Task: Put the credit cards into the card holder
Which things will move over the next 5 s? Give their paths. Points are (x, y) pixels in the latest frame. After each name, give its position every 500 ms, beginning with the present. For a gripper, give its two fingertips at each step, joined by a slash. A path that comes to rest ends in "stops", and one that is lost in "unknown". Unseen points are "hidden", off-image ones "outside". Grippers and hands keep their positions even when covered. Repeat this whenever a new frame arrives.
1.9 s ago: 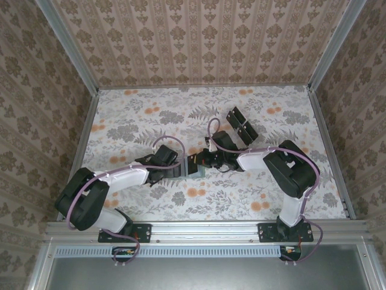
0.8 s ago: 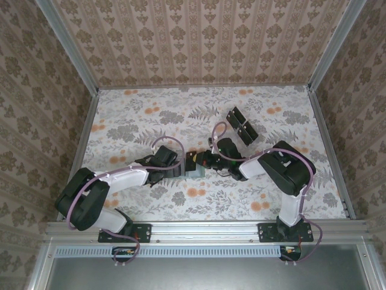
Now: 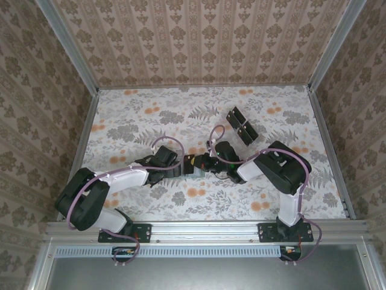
black credit card: (189, 164) (189, 165) (188, 166) (186, 166) (185, 167) (185, 167) (183, 167) (180, 168) (179, 169) stops
robot's left gripper: (154, 169)/(175, 168) (154, 169)/(175, 168) (154, 169)/(175, 168) (154, 169)/(175, 168) (153, 169)/(174, 168) (147, 169)/(168, 167) (146, 173)/(167, 170) (146, 173)/(167, 170) (146, 173)/(167, 170) (146, 173)/(167, 170) (143, 168)/(164, 164)
robot's right gripper: (192, 162)/(192, 162) (193, 164)/(193, 164) (192, 164)/(192, 164) (189, 164)/(189, 164) (185, 163)/(190, 164) (189, 165)/(193, 166) (188, 166)/(190, 166) (185, 168)/(187, 168) (183, 168)/(185, 169) (178, 166)/(186, 168) (183, 154)/(191, 155)

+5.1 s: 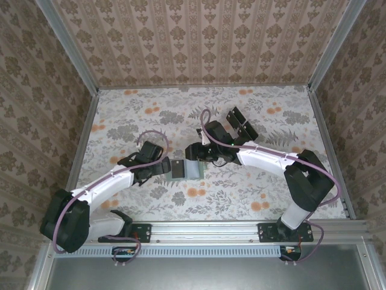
robot's left gripper: (143, 168)/(164, 164) (155, 164)/(174, 160) (159, 167)/(178, 163) (161, 166)/(180, 162) (168, 164)/(186, 161) (174, 159)/(191, 155) (187, 158)/(204, 156) (187, 161)/(204, 158) (171, 153)/(190, 149) (158, 174)/(179, 171) (164, 174)/(184, 172)
robot's right gripper: (186, 155)/(195, 156) (203, 160)/(213, 160) (205, 164)/(211, 163) (208, 167)/(208, 167) (206, 167)/(206, 167) (204, 167)/(205, 167) (204, 165)/(209, 165) (214, 164)/(219, 165) (200, 164)/(201, 164) (190, 163)/(190, 163) (190, 166)/(190, 166)

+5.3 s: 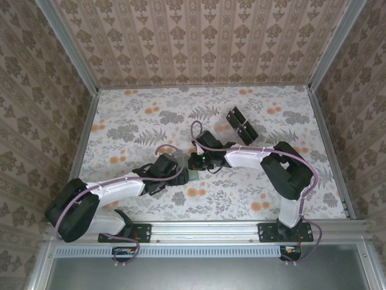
robot's right gripper: (190, 166)/(190, 166) (191, 157)/(197, 157) (200, 158)/(206, 157) (202, 162)/(205, 162) (203, 162)/(204, 162) (199, 162)/(199, 162) (191, 166)/(191, 166) (190, 166)/(190, 166) stops

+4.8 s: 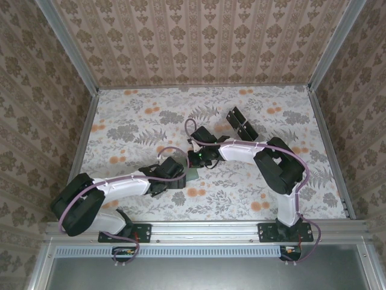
robot's left gripper: (159, 179)/(180, 179) (159, 179)/(180, 179) (159, 179)/(180, 179) (160, 178)/(180, 177) (145, 167)/(165, 161) (145, 170)/(165, 163) (146, 170)/(165, 164) (144, 169)/(164, 163) (109, 136)/(132, 130) (110, 142)/(132, 141) (113, 139)/(135, 138)
robot's right gripper: (188, 166)/(188, 166) (187, 167)/(187, 167) (187, 167)/(187, 167) (188, 167)/(188, 167) (188, 167)/(188, 167) (186, 166)/(189, 166) (186, 164)/(192, 164) (194, 152)/(202, 152) (248, 116)/(270, 122) (276, 131)/(298, 140) (274, 137)/(295, 143)

